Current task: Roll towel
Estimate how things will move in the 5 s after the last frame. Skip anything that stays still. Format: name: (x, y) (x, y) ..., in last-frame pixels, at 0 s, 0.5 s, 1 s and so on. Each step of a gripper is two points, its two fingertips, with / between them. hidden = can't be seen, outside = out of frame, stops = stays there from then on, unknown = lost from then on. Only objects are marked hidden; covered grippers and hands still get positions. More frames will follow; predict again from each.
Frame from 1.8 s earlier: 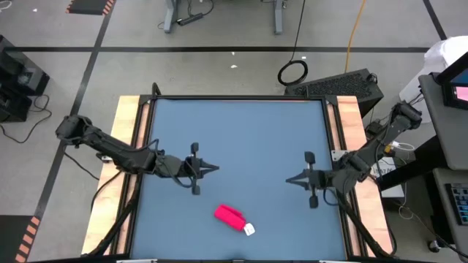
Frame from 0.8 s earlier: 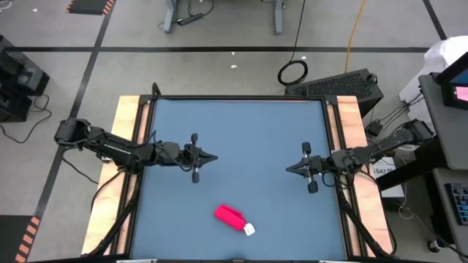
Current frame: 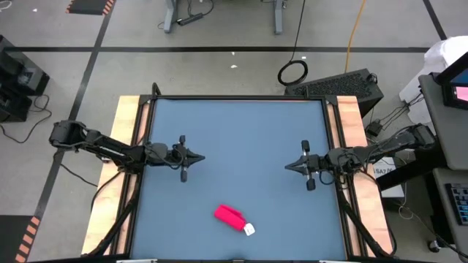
robot's left gripper: (205, 158)/(205, 158) (200, 155)/(200, 155) (197, 154)/(197, 154) (194, 153)/(194, 153) (190, 152)/(190, 152) (187, 151)/(187, 151) (187, 152)/(187, 152) (186, 152)/(186, 152) stops
robot's right gripper: (285, 167)/(285, 167) (288, 166)/(288, 166) (295, 165)/(295, 165) (294, 158)/(294, 158) stops

